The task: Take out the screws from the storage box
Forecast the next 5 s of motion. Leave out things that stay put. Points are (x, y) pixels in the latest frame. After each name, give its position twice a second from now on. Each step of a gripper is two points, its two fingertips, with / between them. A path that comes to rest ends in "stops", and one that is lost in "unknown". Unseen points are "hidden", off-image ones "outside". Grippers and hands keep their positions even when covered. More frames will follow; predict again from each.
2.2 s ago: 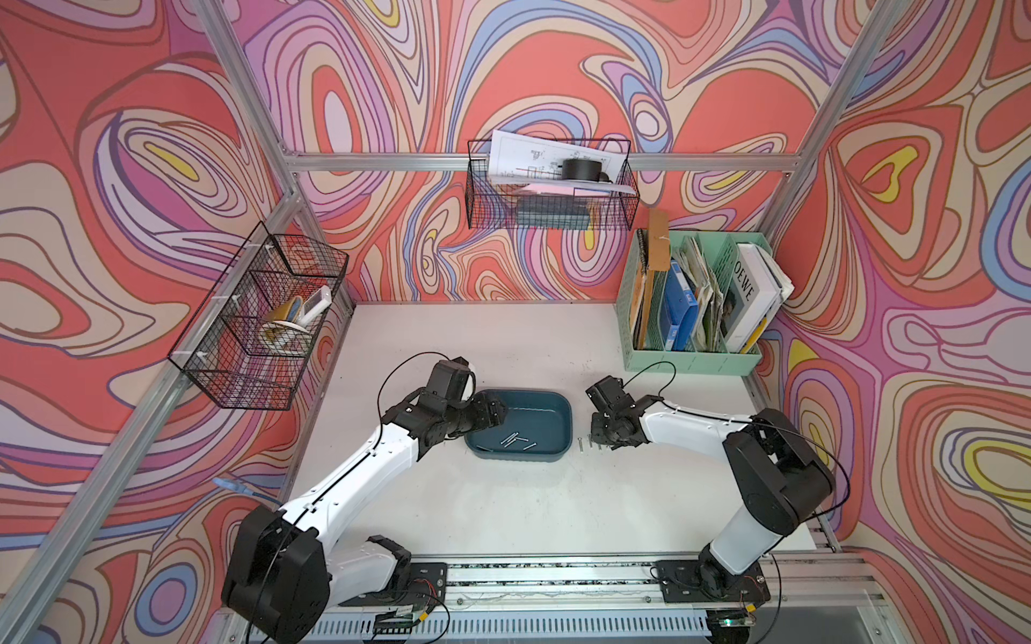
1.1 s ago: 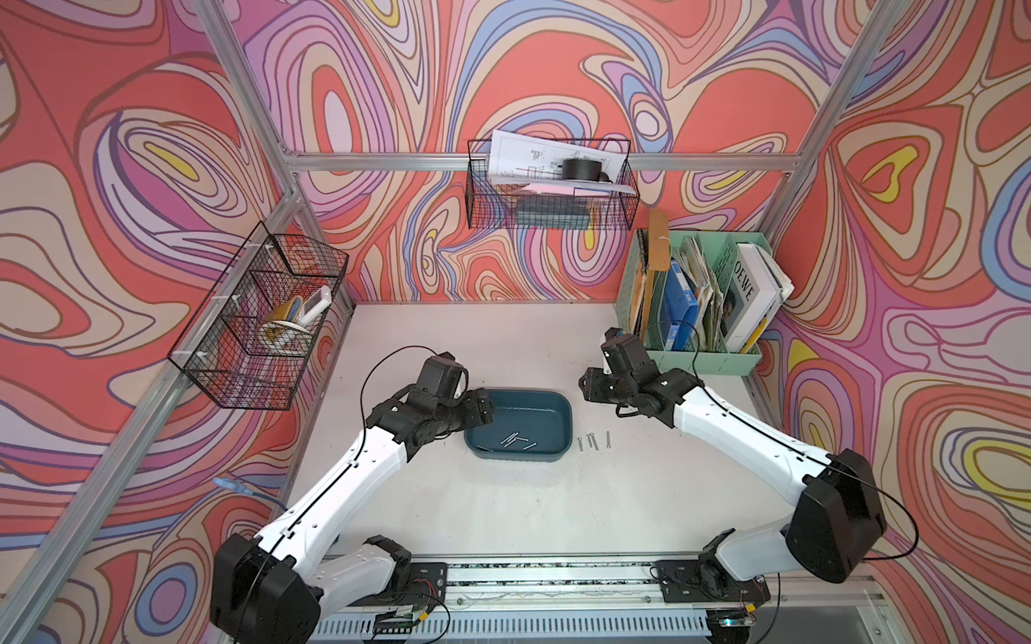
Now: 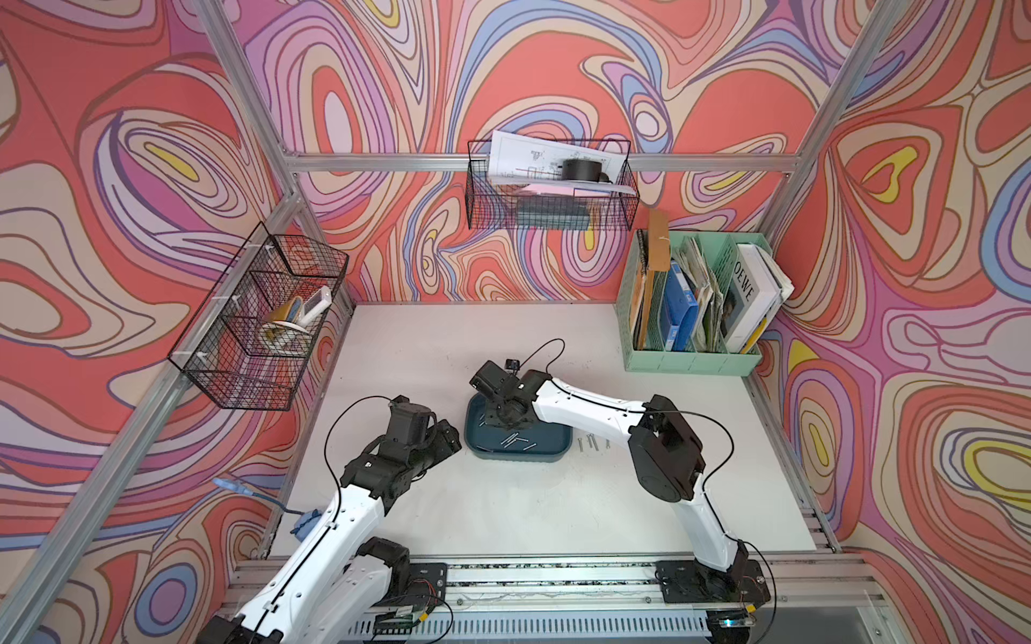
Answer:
robot's left gripper: (430, 449)/(456, 432) (429, 459)/(454, 442) (425, 463)/(451, 446) (425, 464)/(450, 447) (426, 465)/(451, 448) (438, 451)/(462, 435) (451, 435)/(476, 422) (468, 422)/(495, 414) (448, 426)/(476, 415) (446, 434)/(472, 422) (445, 436)/(472, 423)
robot's right gripper: (494, 415)/(510, 417) (487, 417)/(500, 420) (488, 416)/(495, 417) (503, 420)/(507, 420) (504, 421)/(508, 421) (514, 424)/(514, 424) (543, 395)/(544, 395) (578, 399)/(582, 400) (531, 419)/(544, 422) stops

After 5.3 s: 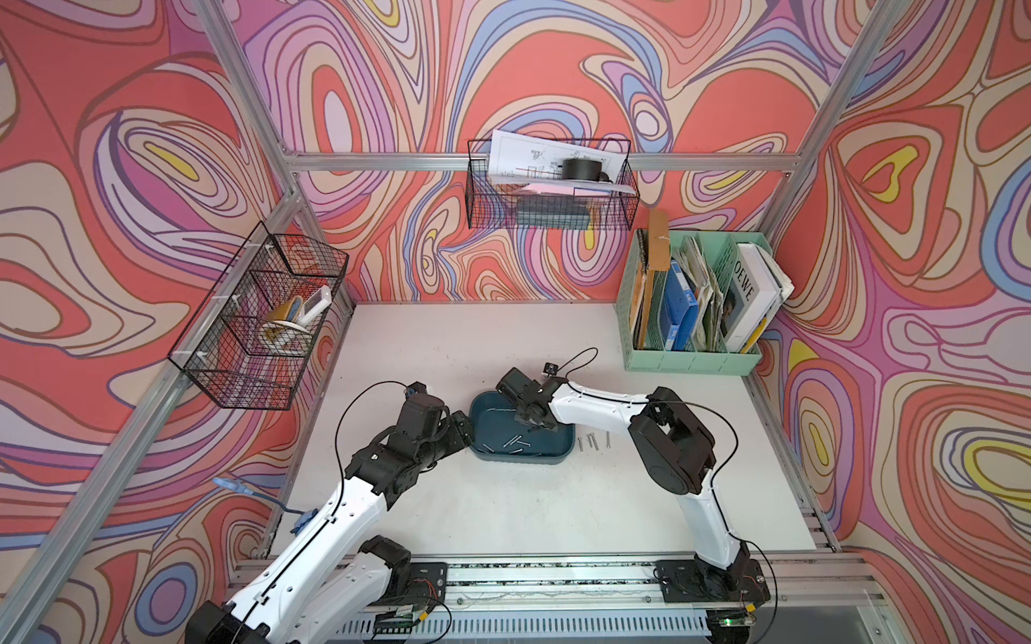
robot's left gripper: (445, 436)/(472, 423) (443, 436)/(470, 423) (446, 437)/(473, 425) (456, 431)/(484, 422) (453, 431)/(481, 422) (444, 435)/(473, 426) (444, 436)/(473, 426) (447, 438)/(477, 429) (449, 439)/(478, 430) (449, 439)/(478, 430) (481, 398)/(506, 398)
robot's right gripper: (538, 415)/(540, 415) (531, 424)/(533, 425) (533, 413)/(534, 413) (536, 415)/(539, 414) (535, 432)/(549, 434) (533, 440)/(536, 440) (532, 418)/(533, 418) (529, 418)/(540, 418) (528, 430)/(543, 431) (538, 433)/(556, 435) (557, 376)/(575, 380)

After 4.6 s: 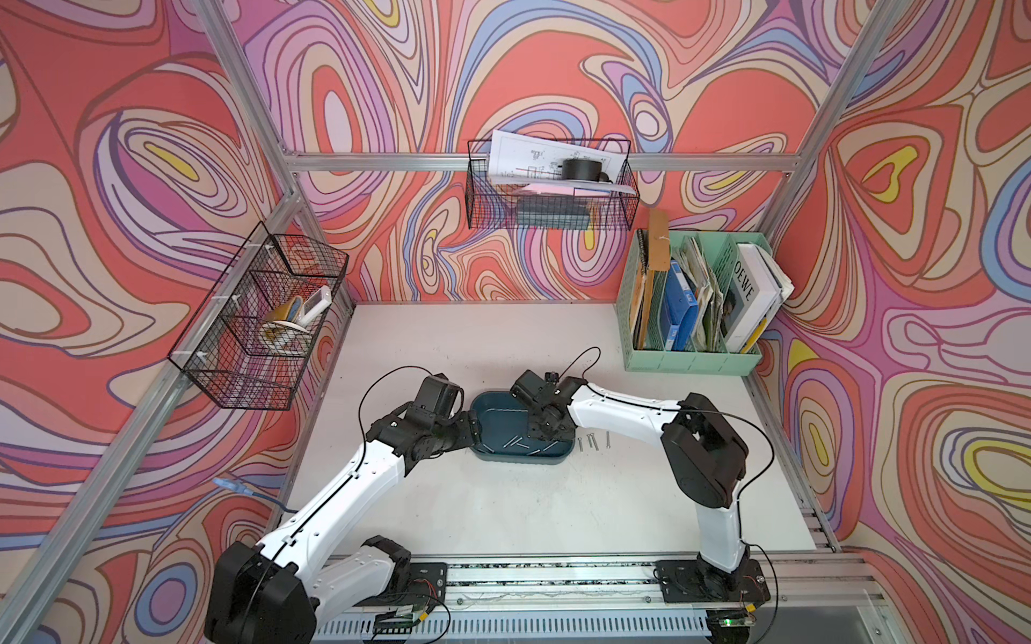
robot's left gripper: (452, 435)/(481, 428) (490, 399)/(515, 402) (495, 418)/(518, 421) (496, 440)/(512, 447) (502, 430)/(515, 435) (498, 439)/(511, 444) (493, 444)/(508, 448) (501, 438)/(512, 440) (506, 440)/(508, 441) (507, 429)/(508, 429) (497, 422)/(498, 422)
robot's right gripper: (538, 431)/(556, 432) (577, 368)/(594, 373) (617, 351)/(634, 357) (628, 358)/(646, 362) stops

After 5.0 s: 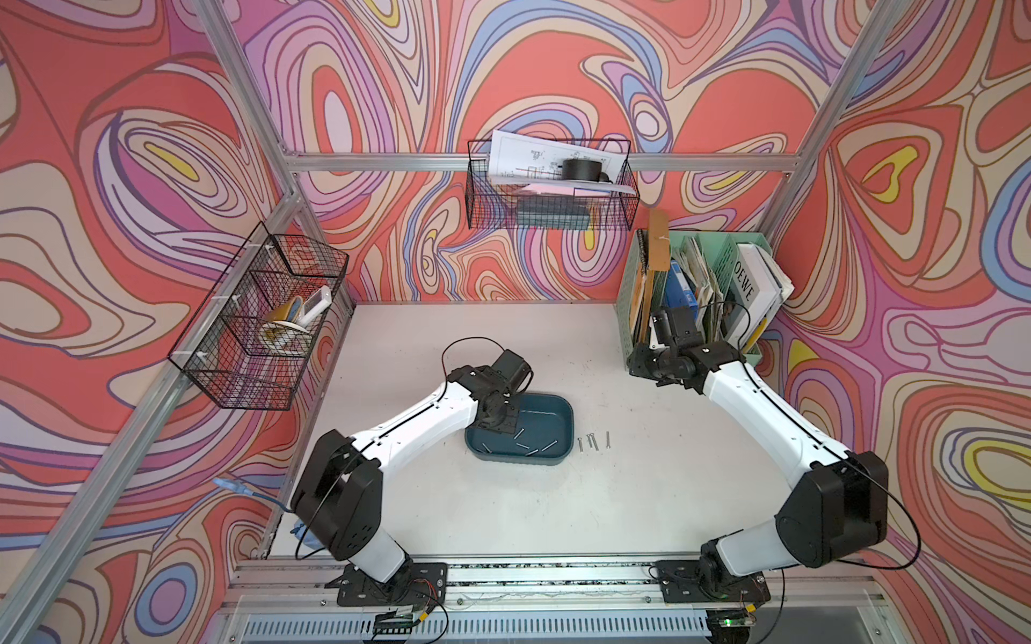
robot's left gripper: (497, 422)/(498, 422) (455, 443)/(456, 443) (456, 438)/(457, 438) (447, 431)/(459, 429) (454, 373)/(472, 372) (519, 411)/(534, 418) (517, 427)/(530, 436) (516, 435)/(528, 443) (522, 437)/(524, 438) (521, 425)/(522, 426) (490, 411)/(492, 412)
robot's right gripper: (630, 362)/(646, 366) (626, 365)/(642, 369) (623, 369)/(639, 374) (623, 370)/(639, 375) (623, 375)/(639, 379) (624, 378)/(640, 381) stops

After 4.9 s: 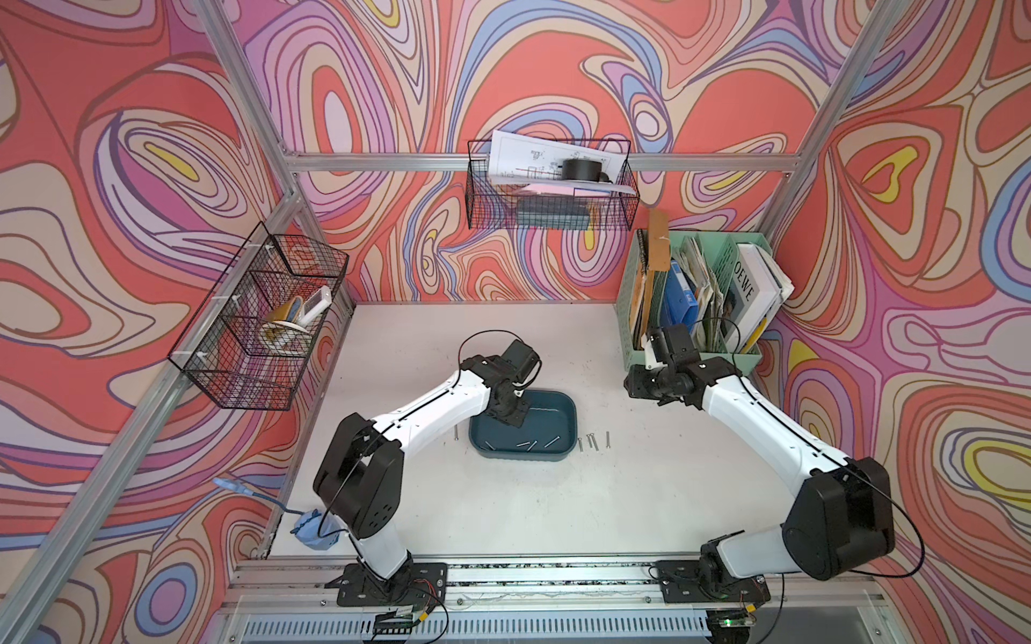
robot's left gripper: (509, 413)/(511, 414) (447, 417)/(450, 417) (443, 453)/(448, 452) (442, 444)/(452, 442) (436, 391)/(454, 388) (519, 416)/(535, 422) (527, 434)/(545, 443) (544, 438)/(561, 446) (547, 440)/(554, 444) (547, 436)/(548, 437) (541, 423)/(542, 423)
robot's right gripper: (626, 384)/(643, 386) (626, 384)/(643, 386) (626, 384)/(643, 386) (627, 385)/(643, 387) (629, 386)/(645, 388) (639, 404)/(656, 405) stops

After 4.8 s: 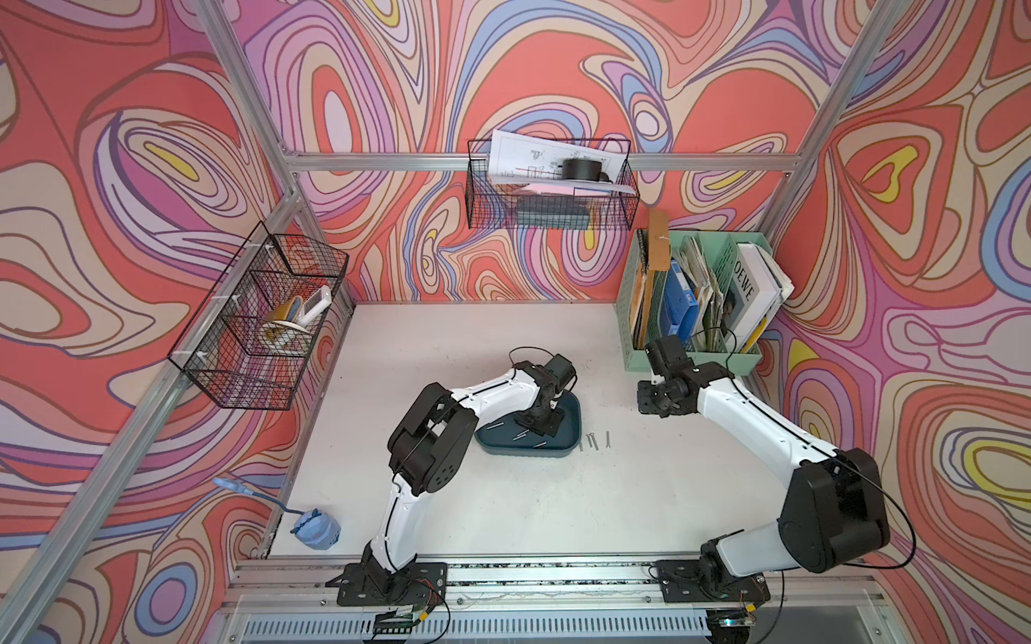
robot's left gripper: (542, 430)/(543, 431) (538, 418)/(539, 419) (488, 412)/(489, 412) (460, 438)/(461, 438) (468, 445)/(468, 445) (461, 440)/(471, 438) (457, 389)/(471, 389) (497, 409)/(508, 414) (490, 418)/(503, 425) stops

